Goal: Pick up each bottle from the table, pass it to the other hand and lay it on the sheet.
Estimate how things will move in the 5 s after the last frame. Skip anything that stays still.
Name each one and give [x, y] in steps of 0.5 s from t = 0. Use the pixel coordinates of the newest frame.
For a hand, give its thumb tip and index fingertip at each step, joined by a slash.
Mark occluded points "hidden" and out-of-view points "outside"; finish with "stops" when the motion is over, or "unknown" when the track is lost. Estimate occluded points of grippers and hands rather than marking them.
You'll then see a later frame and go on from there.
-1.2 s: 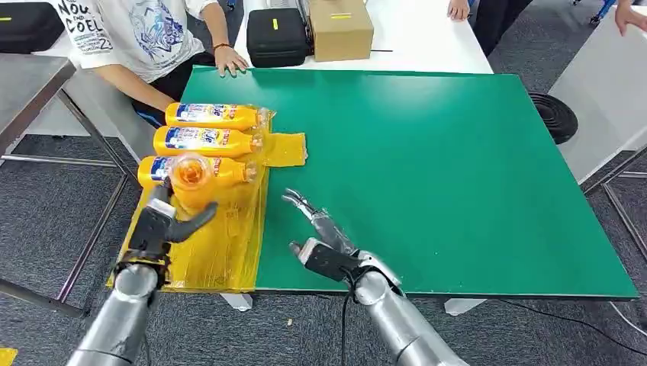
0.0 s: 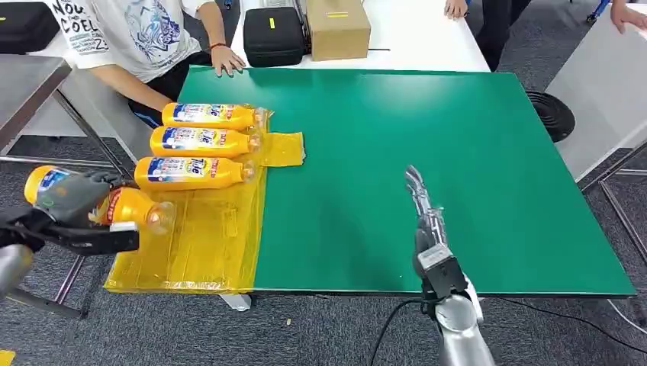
orange drink bottle: [97, 199] [163, 225] [216, 216] [219, 207] [210, 204] [197, 206] [183, 209] [182, 210] [182, 210] [180, 216] [181, 218]
left robot hand: [131, 231]/[128, 183] [190, 254]/[192, 210] [244, 244]/[244, 202] [257, 244]/[250, 199] [248, 243]/[241, 198] [235, 241]/[228, 200] [215, 237]/[209, 200] [200, 241]/[218, 199] [194, 243]/[226, 201] [185, 227]/[224, 184] [193, 209]/[225, 151]
right robot hand: [420, 234]/[407, 173] [420, 236]/[410, 174] [418, 239]/[410, 178] [418, 236]/[409, 178] [422, 240]/[413, 182] [426, 240]/[419, 182] [422, 240]/[414, 183] [421, 244]/[412, 187] [426, 242]/[420, 187] [429, 245]/[422, 191] [433, 244]/[429, 190]

